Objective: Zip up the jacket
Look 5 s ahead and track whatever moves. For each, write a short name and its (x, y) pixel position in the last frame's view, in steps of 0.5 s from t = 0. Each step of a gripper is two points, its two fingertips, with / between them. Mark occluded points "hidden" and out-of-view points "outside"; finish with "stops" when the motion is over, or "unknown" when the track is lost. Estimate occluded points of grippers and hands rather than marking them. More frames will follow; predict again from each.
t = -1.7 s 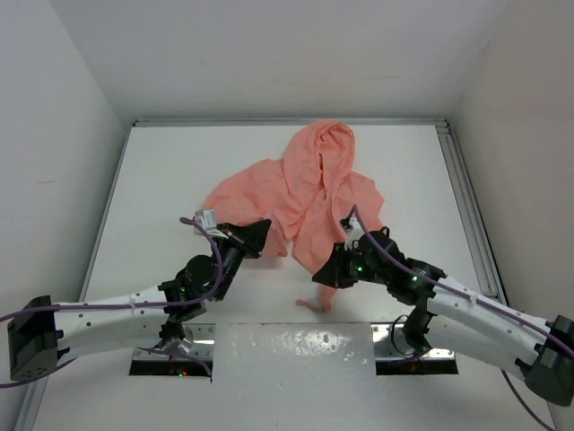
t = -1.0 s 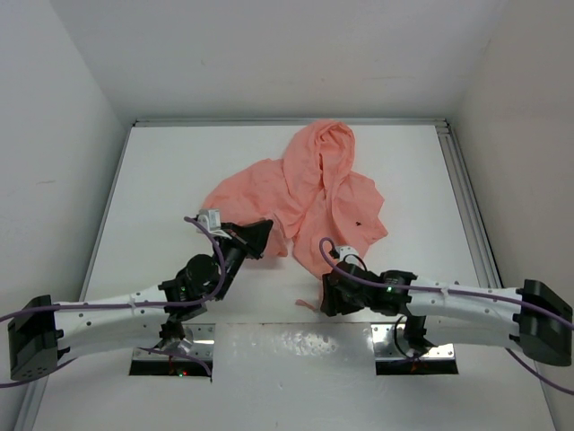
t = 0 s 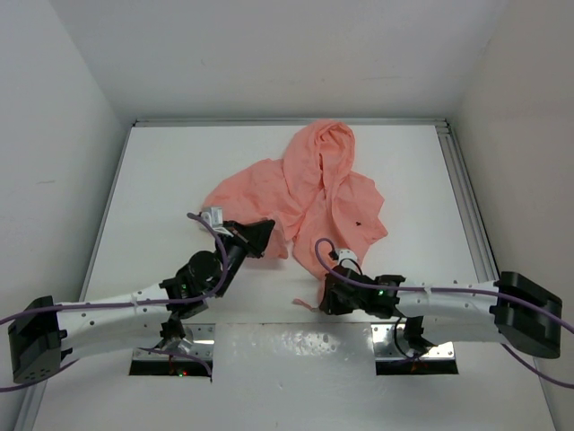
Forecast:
robot's right gripper: (321, 307)/(326, 306) (321, 303)/(322, 303) (299, 244)/(299, 244) (289, 240)/(290, 240) (292, 236)/(292, 236) stops

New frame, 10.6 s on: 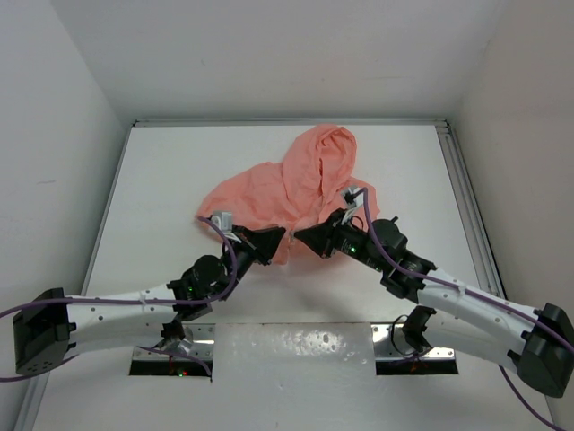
salmon pink hooded jacket: (298, 198) (297, 198) (297, 198) (297, 198) (296, 198) (296, 198) (297, 203) (299, 212) stops
robot's left gripper: (283, 228)/(284, 228) (286, 229)/(287, 229) (284, 234)/(286, 234) (288, 236)/(290, 236) (299, 237)/(300, 238) (299, 244)/(301, 244) (269, 244)/(282, 243) (223, 230)/(235, 223) (255, 200)/(265, 197) (272, 231)/(280, 231) (282, 285)/(287, 286)
robot's right gripper: (296, 232)/(296, 232) (293, 229)/(294, 229) (295, 226)/(295, 226) (294, 226)/(294, 226) (283, 210)/(283, 210) (292, 213)/(293, 213) (311, 232)/(311, 232) (323, 266)/(323, 266) (326, 275)/(326, 275) (327, 267)/(345, 271) (326, 308)/(327, 308)

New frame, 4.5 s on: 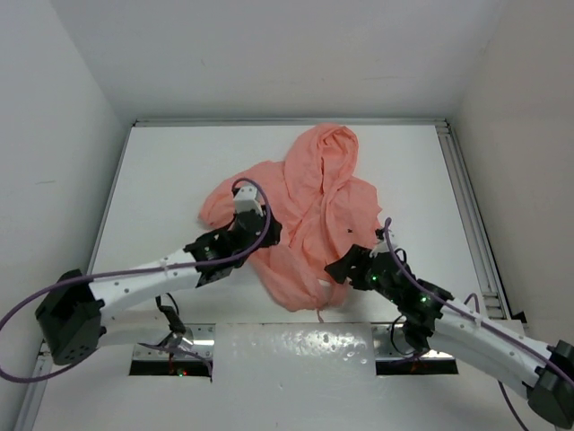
robot's left gripper: (270, 225)/(281, 225) (283, 285)/(288, 286) (268, 294)/(274, 295) (268, 297)/(275, 297) (277, 298)/(293, 300) (300, 297)/(310, 301) (292, 290)/(307, 294) (300, 288)/(316, 287) (301, 286)/(315, 282) (256, 264)/(268, 256) (240, 228)/(245, 225)
robot's right gripper: (326, 268)/(344, 272) (327, 304)/(328, 304) (320, 320)/(327, 316) (315, 320)/(322, 316) (316, 302)/(317, 302) (328, 285)/(328, 284) (313, 256)/(313, 256) (304, 245)/(305, 245) (317, 257)/(317, 257) (322, 276)/(322, 276) (310, 273)/(310, 273)

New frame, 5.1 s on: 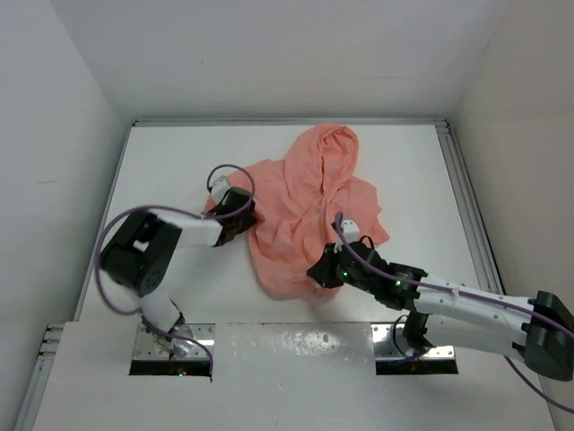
salmon pink hooded jacket: (302, 212) (330, 187) (330, 189) (330, 189) (330, 189) (330, 189) (329, 189) (317, 204) (302, 216) (291, 228) (285, 234)
robot's left gripper: (246, 220)/(251, 217) (272, 200)/(286, 195) (265, 267)/(280, 262) (290, 259)/(303, 254) (297, 254)/(304, 251) (303, 250)/(304, 250) (281, 256)/(282, 255) (240, 238)/(241, 237) (202, 239)/(203, 238) (188, 237)/(217, 225) (195, 201)/(227, 194)
robot's right gripper: (308, 272)/(309, 272) (302, 252)/(303, 252) (307, 247)/(307, 247) (306, 246)/(306, 246) (305, 245)/(305, 245) (304, 245)/(304, 245) (330, 220)/(331, 220) (360, 144)/(360, 144) (391, 128)/(391, 128) (367, 135)/(371, 137) (360, 177)/(387, 180)

